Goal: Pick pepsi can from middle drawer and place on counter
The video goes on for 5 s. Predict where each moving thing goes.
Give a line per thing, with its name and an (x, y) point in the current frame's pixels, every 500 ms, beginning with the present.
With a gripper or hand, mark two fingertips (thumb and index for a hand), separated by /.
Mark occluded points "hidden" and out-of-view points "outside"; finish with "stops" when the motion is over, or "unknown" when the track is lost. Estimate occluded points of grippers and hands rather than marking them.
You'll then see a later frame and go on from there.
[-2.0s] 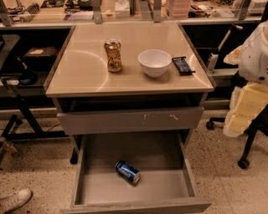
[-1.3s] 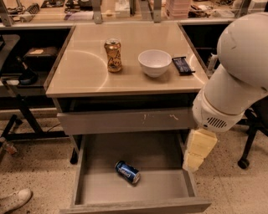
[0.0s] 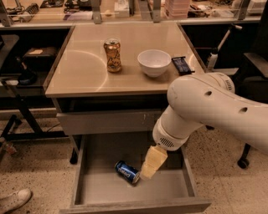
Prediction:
robot gripper: (144, 177)/(161, 132) (144, 178)/(160, 133) (133, 185)/(150, 143) (123, 181)/(141, 144) (120, 181)/(138, 146) (119, 181)/(138, 148) (119, 181)/(137, 150) (119, 182)/(136, 154) (117, 185)/(134, 158) (115, 187)/(132, 162) (114, 191)/(132, 165)
human hand: outside outside outside outside outside (0, 142)/(3, 153) (5, 132)/(11, 150) outside outside outside outside

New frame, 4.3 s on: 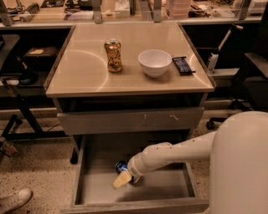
blue pepsi can: (128, 172) (128, 172) (128, 172) (123, 175) (121, 174) (120, 171) (119, 167) (115, 163) (111, 159) (100, 151) (94, 145)
robot gripper: (115, 186)/(132, 161) (115, 190)/(132, 164) (116, 188)/(130, 168) (119, 185)/(128, 171) (119, 181)/(127, 169) (118, 177)/(127, 165) (117, 174)/(126, 160) (113, 170)/(123, 156) (110, 166)/(120, 151) (99, 159)/(110, 142) (92, 153)/(103, 135)

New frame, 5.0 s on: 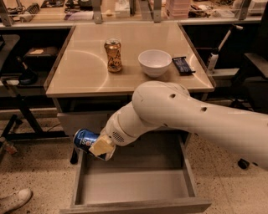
blue pepsi can: (94, 145) (87, 119) (79, 94) (77, 88) (72, 70) (72, 65) (75, 64) (75, 67) (77, 71) (77, 71) (79, 70)
robot gripper: (92, 153)/(103, 135) (84, 126)/(96, 108) (75, 100)/(87, 82) (74, 94)/(85, 77) (70, 76)/(82, 60) (70, 70)/(81, 55) (72, 68)/(82, 55) (73, 70)/(83, 58) (74, 73)/(84, 61) (74, 73)/(84, 61) (75, 73)/(87, 59)

